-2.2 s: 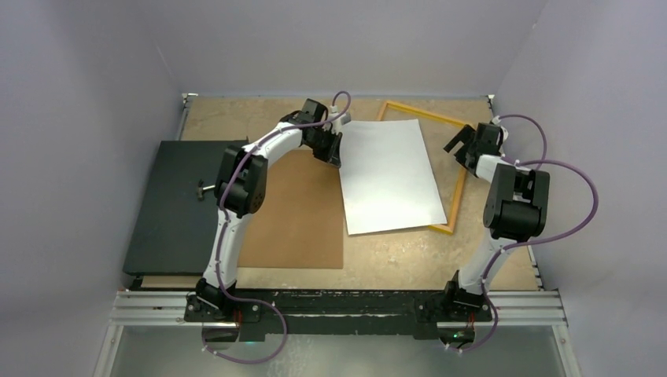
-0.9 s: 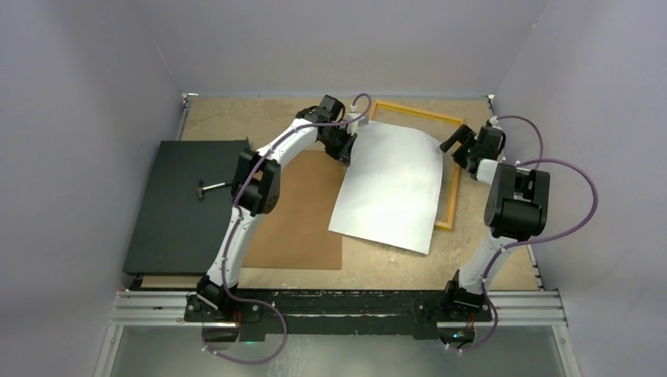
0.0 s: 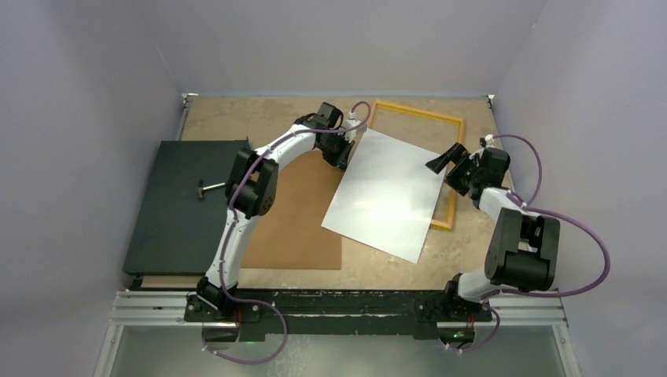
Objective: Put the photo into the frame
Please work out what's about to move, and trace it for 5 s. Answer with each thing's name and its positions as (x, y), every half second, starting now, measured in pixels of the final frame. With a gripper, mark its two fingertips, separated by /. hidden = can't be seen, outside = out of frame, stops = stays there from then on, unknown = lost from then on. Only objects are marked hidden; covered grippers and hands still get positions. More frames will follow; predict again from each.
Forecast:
white photo sheet: (389, 193) (389, 193) (389, 193) (387, 192) (387, 188) (388, 185) (386, 179) (404, 172) (411, 167) (409, 164) (406, 159)
robot's left gripper: (346, 169)/(346, 170) (342, 166)/(343, 167) (339, 171)/(341, 171) (340, 172)/(341, 173) (342, 173)/(343, 174) (342, 173)/(343, 174) (341, 173)/(342, 174) (336, 159)/(339, 161) (335, 160)/(338, 162) (341, 165)/(344, 167) (342, 166)/(344, 168)
robot's right gripper: (428, 164)/(445, 179) (429, 188)/(447, 203) (409, 216)/(427, 232) (405, 216)/(422, 232) (404, 203)/(419, 217) (403, 192)/(417, 205) (416, 187)/(419, 190) (439, 177)/(439, 177) (442, 172)/(442, 172) (442, 170)/(442, 170) (441, 163)/(441, 163)

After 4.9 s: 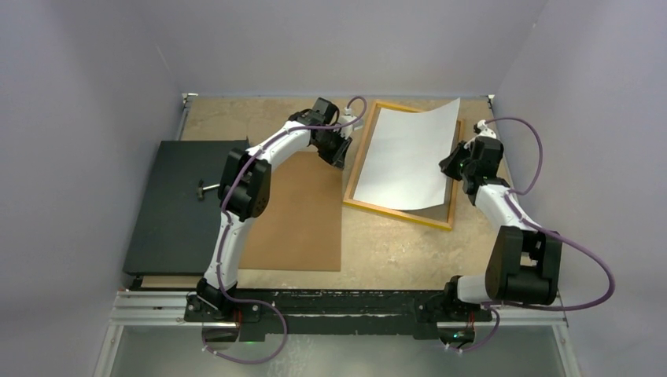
yellow wooden picture frame: (404, 164) (404, 164) (404, 164) (404, 164) (404, 164) (404, 164) (406, 164) (418, 164) stops
robot's left gripper: (342, 166)/(344, 168) (342, 167)/(345, 169) (342, 168)/(344, 170) (330, 154)/(340, 162) (268, 123)/(289, 138) (259, 142)/(279, 157) (251, 141)/(271, 157) (246, 158)/(262, 177) (249, 152)/(265, 169) (245, 142)/(263, 159) (242, 143)/(260, 160)
robot's right gripper: (441, 163)/(441, 163) (439, 162)/(439, 162) (429, 161)/(446, 169) (441, 159)/(467, 172) (381, 140)/(404, 148) (324, 169)/(338, 169) (327, 182)/(345, 182) (342, 189)/(361, 190) (299, 242)/(315, 233) (288, 270)/(303, 255) (292, 259)/(308, 248)

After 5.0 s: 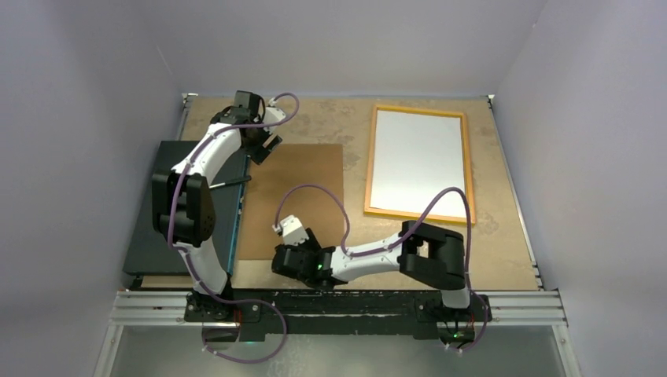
brown backing board: (293, 201) (311, 183) (312, 183) (312, 183) (312, 183) (312, 183) (310, 182) (309, 182) (313, 182) (320, 178) (338, 184)
robot's left gripper: (241, 143)/(260, 160) (237, 140)/(256, 157) (240, 144)/(258, 160) (242, 150)/(258, 167) (243, 150)/(259, 167) (245, 150)/(261, 167) (247, 151)/(262, 167) (250, 151)/(263, 167) (260, 146)/(272, 162) (270, 145)/(281, 160) (288, 147)/(298, 162)
robot's right gripper: (295, 256)/(311, 246) (316, 239)/(334, 233) (318, 178)/(343, 177) (331, 171)/(356, 172) (340, 172)/(365, 175) (336, 169)/(362, 174) (332, 166)/(356, 174) (334, 158)/(355, 172) (340, 161)/(359, 177) (348, 151)/(366, 169) (370, 158)/(385, 178)

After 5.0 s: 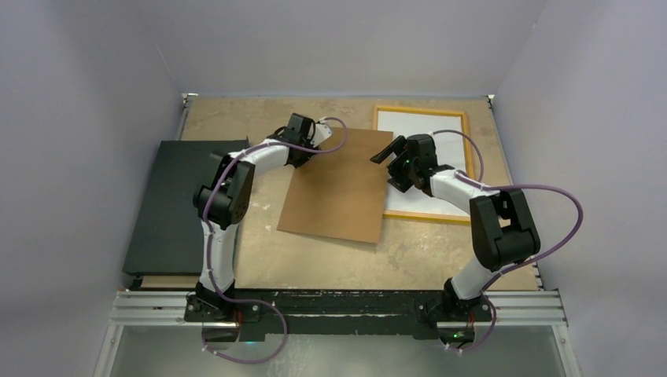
brown backing board: (340, 184) (346, 188) (346, 188) (347, 188) (347, 188) (348, 187) (347, 184) (346, 181) (345, 179) (347, 160) (343, 137)
robot's left gripper: (289, 147)/(299, 162) (291, 148)/(304, 164) (285, 159)/(299, 174) (294, 168)/(298, 173) (298, 172)/(299, 174) (303, 171)/(304, 171) (306, 169)/(306, 170) (306, 169)/(306, 169) (306, 169)/(306, 169) (296, 156)/(310, 175) (309, 175)/(310, 208)
robot's right gripper: (371, 159)/(386, 179) (376, 168)/(395, 184) (381, 168)/(401, 182) (378, 169)/(398, 182) (378, 173)/(397, 185) (377, 175)/(394, 186) (377, 158)/(390, 170) (376, 167)/(385, 174) (373, 166)/(379, 172) (377, 161)/(377, 161) (376, 131)/(376, 131)

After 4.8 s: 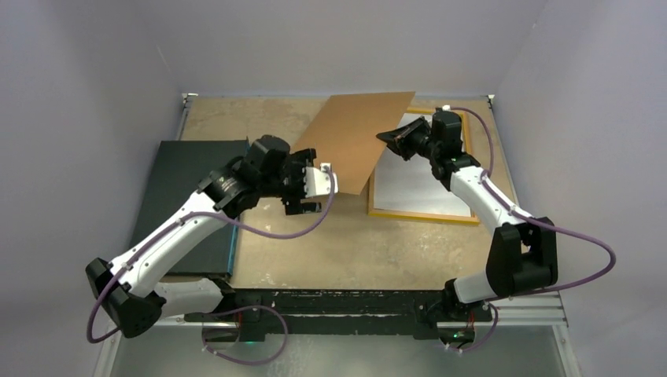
brown backing board: (350, 140) (331, 135) (323, 140) (324, 143) (325, 148) (324, 152) (332, 121) (394, 111) (440, 112) (444, 130) (446, 134)
robot's left gripper: (311, 168)/(314, 202) (309, 161)/(311, 179) (304, 156)/(305, 158) (303, 158)/(303, 159) (301, 161)/(301, 162) (300, 156)/(300, 159) (273, 76)/(302, 106) (287, 81)/(314, 112) (340, 143)/(357, 160) (362, 152)/(375, 160) (369, 161)/(379, 167)
robot's right gripper: (378, 136)/(378, 136) (371, 128)/(371, 128) (362, 132)/(371, 148) (377, 161)/(396, 147) (366, 183)/(379, 156) (362, 164)/(362, 164) (355, 136)/(355, 136) (428, 78)/(428, 78) (470, 86)/(470, 86) (474, 104)/(474, 104) (476, 110)/(476, 110)

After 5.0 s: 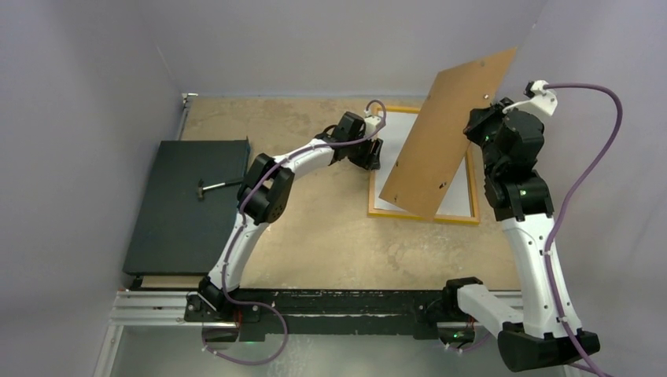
white photo sheet: (422, 164) (412, 168) (380, 180) (341, 182) (348, 190) stops
yellow wooden picture frame: (422, 164) (412, 168) (380, 181) (341, 183) (348, 191) stops
brown backing board: (446, 134) (442, 137) (431, 146) (391, 154) (363, 170) (358, 174) (354, 180) (351, 181) (347, 181) stops
robot's left gripper: (369, 162)/(379, 167) (369, 161)/(374, 163) (338, 164)/(342, 165) (290, 177)/(294, 177) (291, 186)/(299, 187) (277, 166)/(283, 167) (274, 182)/(278, 183) (286, 188)/(290, 190) stops
robot's right gripper: (476, 110)/(476, 110) (475, 111)/(475, 111) (464, 118)/(464, 118) (423, 125)/(423, 125) (396, 134)/(396, 134) (388, 138)/(388, 138) (386, 146)/(386, 146) (383, 147)/(383, 147) (381, 149)/(381, 149) (377, 151)/(377, 151) (378, 156)/(380, 157)

